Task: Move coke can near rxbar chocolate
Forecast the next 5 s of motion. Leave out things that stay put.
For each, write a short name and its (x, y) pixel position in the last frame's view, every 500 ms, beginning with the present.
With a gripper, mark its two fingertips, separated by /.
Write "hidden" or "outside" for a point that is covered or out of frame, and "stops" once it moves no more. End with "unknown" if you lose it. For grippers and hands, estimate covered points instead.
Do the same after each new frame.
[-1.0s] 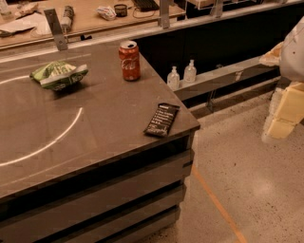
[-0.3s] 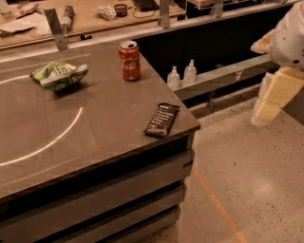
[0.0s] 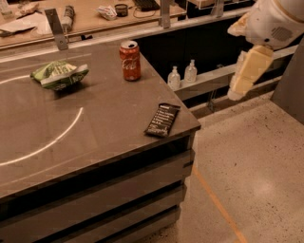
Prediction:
red coke can: (130, 61) (130, 61) (130, 61) (130, 61) (130, 61) (130, 61) (130, 61) (133, 58) (141, 55) (147, 67) (150, 80)
robot gripper: (231, 97)/(229, 31) (186, 69)/(187, 14) (152, 56)/(158, 7) (139, 57)/(148, 15) (125, 57)/(138, 23) (123, 59)/(134, 32) (122, 58)/(123, 45) (126, 55)/(127, 42) (134, 54)/(135, 38) (141, 66)/(141, 50) (143, 78)/(144, 61)

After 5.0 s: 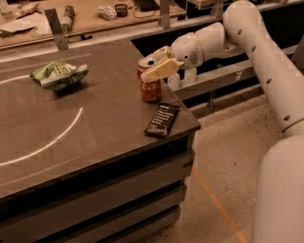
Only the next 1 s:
robot gripper: (143, 78)/(144, 61) (152, 87)/(150, 61) (173, 90)/(168, 50)

